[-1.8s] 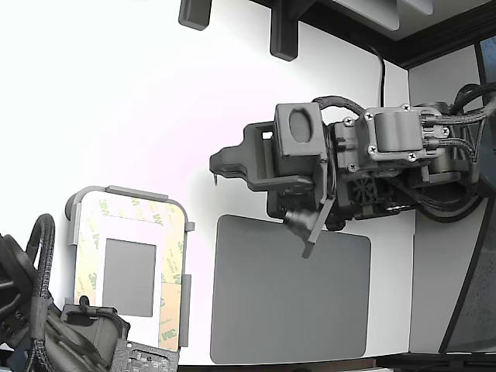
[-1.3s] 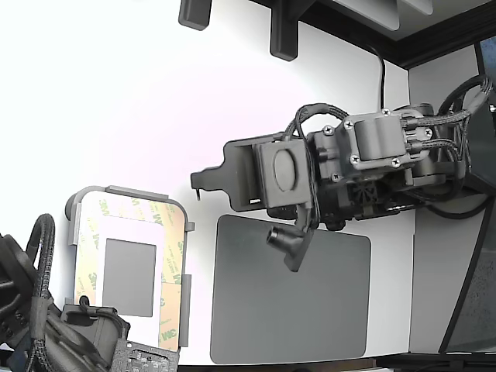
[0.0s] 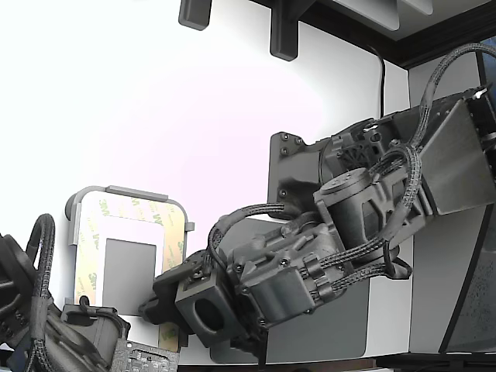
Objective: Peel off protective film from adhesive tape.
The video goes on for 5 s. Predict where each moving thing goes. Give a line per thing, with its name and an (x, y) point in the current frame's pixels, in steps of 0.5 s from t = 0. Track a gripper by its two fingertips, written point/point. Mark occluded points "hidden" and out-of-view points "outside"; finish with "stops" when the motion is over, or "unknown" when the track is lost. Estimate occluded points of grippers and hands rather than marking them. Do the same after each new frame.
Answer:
right gripper: (139, 310)/(144, 319) (138, 321)/(143, 328) (137, 326)/(143, 334) (138, 330)/(143, 337) (138, 331)/(143, 338) (140, 333)/(144, 340) stops

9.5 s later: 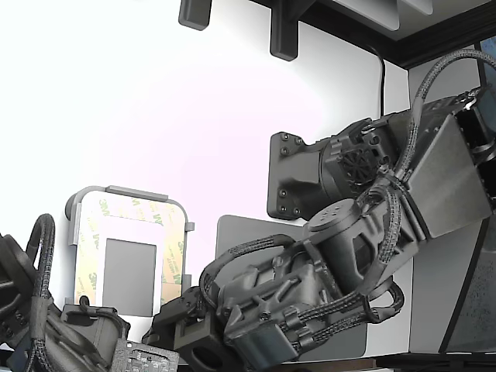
right gripper: (143, 341)/(148, 346) (140, 339)/(145, 345) (137, 338)/(143, 344) (142, 337)/(146, 343) (146, 339)/(150, 344) (150, 339)/(154, 345) (150, 339)/(154, 345) (153, 343)/(157, 347) (152, 340)/(157, 346) (151, 338)/(156, 344) (150, 335)/(156, 343)

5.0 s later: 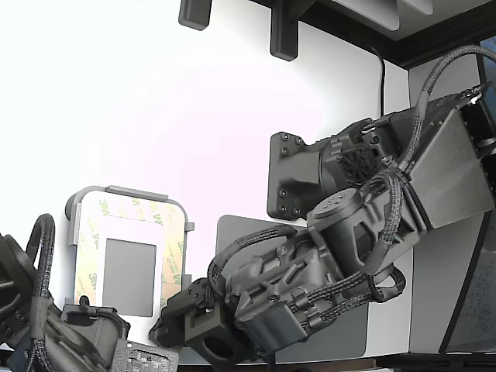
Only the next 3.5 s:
right gripper: (150, 335)/(156, 343) (147, 334)/(154, 343) (144, 331)/(153, 340) (153, 314)/(161, 325) (179, 275)/(183, 290) (213, 201)/(209, 221) (257, 72)/(242, 101) (243, 85)/(232, 118)

